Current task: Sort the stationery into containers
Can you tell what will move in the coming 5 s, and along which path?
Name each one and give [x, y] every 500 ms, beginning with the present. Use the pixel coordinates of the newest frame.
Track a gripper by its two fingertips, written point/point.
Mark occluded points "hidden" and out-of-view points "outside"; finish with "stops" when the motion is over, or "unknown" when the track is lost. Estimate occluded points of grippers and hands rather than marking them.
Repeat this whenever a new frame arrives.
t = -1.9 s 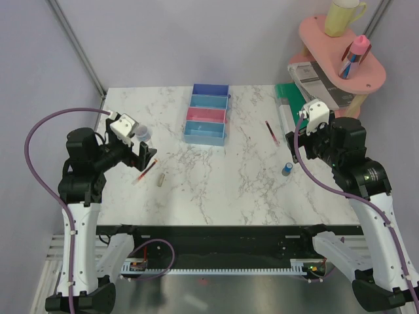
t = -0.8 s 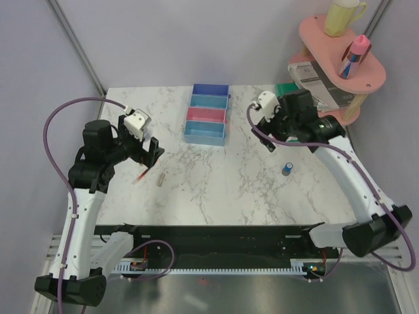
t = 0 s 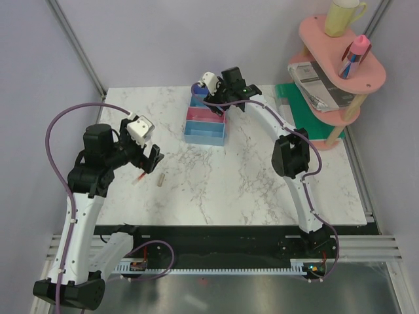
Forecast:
blue and pink four-bin organizer: [207, 114] [207, 114] [207, 114] [208, 116] [210, 119] [214, 120] [220, 121] stops
robot's left gripper: [144, 138]/[163, 155] [143, 139]/[162, 156] [139, 139]/[159, 157] [139, 141]/[159, 159] [138, 141]/[158, 160] [140, 145]/[159, 165] [141, 144]/[159, 165] [143, 146]/[159, 169] [145, 148]/[160, 171] [150, 144]/[165, 166] [144, 130]/[162, 148]
robot's right gripper: [212, 111]/[220, 97] [208, 115]/[215, 103] [210, 117]/[217, 106] [215, 114]/[219, 110] [217, 119]/[220, 117] [218, 122]/[220, 122] [221, 125]/[222, 125] [223, 127]/[225, 128] [213, 124]/[223, 123] [221, 98]/[241, 84] [280, 82]/[307, 69]

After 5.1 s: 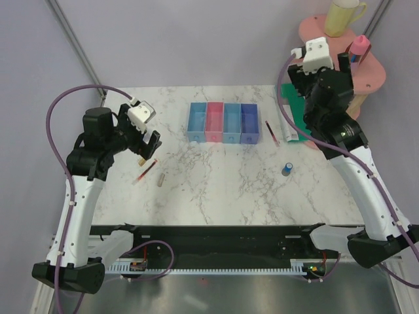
robot's right gripper: [310, 72]/[342, 65] [340, 68]/[374, 68] [354, 63]/[387, 68] [341, 63]/[371, 67] [342, 57]/[372, 61] [344, 52]/[369, 56] [351, 46]/[369, 49] [358, 47]/[374, 49] stops

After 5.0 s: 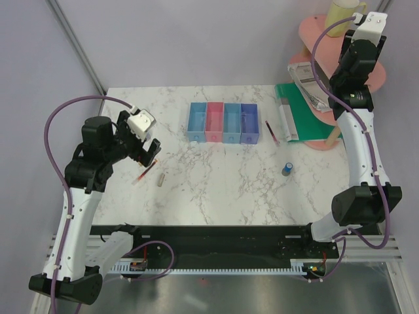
pink-capped pen tube: hidden [347, 48] [305, 65] [277, 82] [267, 91] [264, 101] [250, 104] [248, 106] [250, 112] stops
robot's left gripper: [140, 130]/[160, 147] [140, 131]/[160, 148] [141, 133]/[160, 151] [142, 137]/[161, 155] [138, 139]/[157, 158] [129, 138]/[148, 158] [128, 137]/[145, 158] [130, 137]/[147, 159] [131, 138]/[147, 160] [133, 139]/[149, 161] [134, 140]/[150, 163]
robot's right gripper: [359, 45]/[375, 48] [346, 37]/[363, 38] [301, 56]/[314, 52] [264, 81]/[273, 75] [261, 84]/[271, 80] [257, 94]/[267, 91] [245, 97]/[254, 94] [243, 97]/[252, 93] [242, 102]/[251, 99] [240, 103]/[255, 97] [246, 86]/[264, 77]

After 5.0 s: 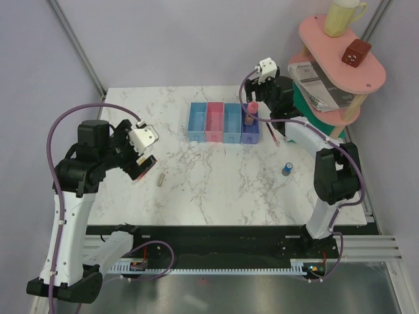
small blue bottle: [287, 169] [287, 169] [287, 169] [287, 169] [287, 169] [289, 152] hidden hidden hidden hidden hidden
robot's left gripper: [134, 140]/[149, 163] [140, 147]/[154, 171] [145, 157]/[158, 182] [146, 162]/[159, 186] [147, 162]/[160, 186] [148, 157]/[162, 176] [130, 142]/[147, 153] [130, 122]/[145, 133] [131, 125]/[146, 134] [136, 122]/[151, 131] [139, 125]/[152, 134]
robot's right gripper: [245, 87]/[263, 79] [264, 134]/[278, 119] [279, 162]/[290, 151] [282, 168]/[291, 159] [286, 169]/[289, 166] [288, 146]/[291, 142] [259, 115]/[262, 110] [222, 107]/[225, 102] [199, 101]/[201, 96] [199, 115]/[201, 110] [198, 121]/[200, 117]

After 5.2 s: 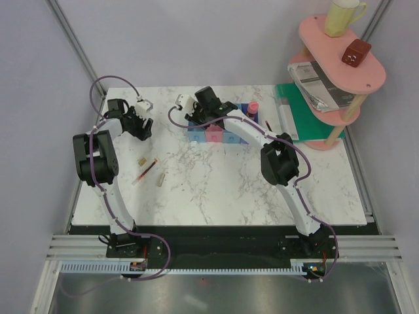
robot's left gripper: [140, 126]/[151, 135] [143, 127]/[152, 135] [143, 128]/[152, 135] [146, 124]/[155, 132] [161, 105]/[169, 114] [188, 82]/[195, 93] [193, 95]/[200, 105] [200, 98]/[206, 108] [199, 103]/[206, 113] stops
robot's right gripper: [197, 125]/[199, 120] [197, 128]/[198, 124] [195, 130]/[200, 114] [197, 114]/[206, 98] [223, 105]/[237, 89] [242, 122]/[256, 107] [249, 118]/[264, 103] stops

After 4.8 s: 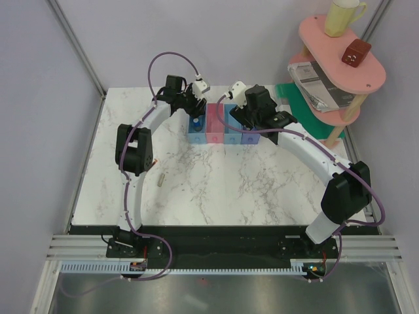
robot's left gripper: [199, 103]/[206, 113] [199, 103]/[206, 113] [199, 104]/[205, 115] [199, 104]/[205, 117] [199, 103]/[206, 118] [191, 92]/[200, 107] [150, 134]/[161, 147] [144, 146]/[155, 158] [140, 151]/[148, 159] [138, 153]/[144, 159] [140, 158]/[144, 162]
robot's right gripper: [248, 117]/[263, 102] [248, 117]/[263, 102] [248, 117]/[263, 102] [247, 117]/[262, 102] [247, 117]/[262, 102] [246, 119]/[260, 103] [245, 124]/[259, 107] [273, 129]/[289, 115] [277, 129]/[293, 118] [279, 130]/[295, 120] [280, 134]/[296, 125]

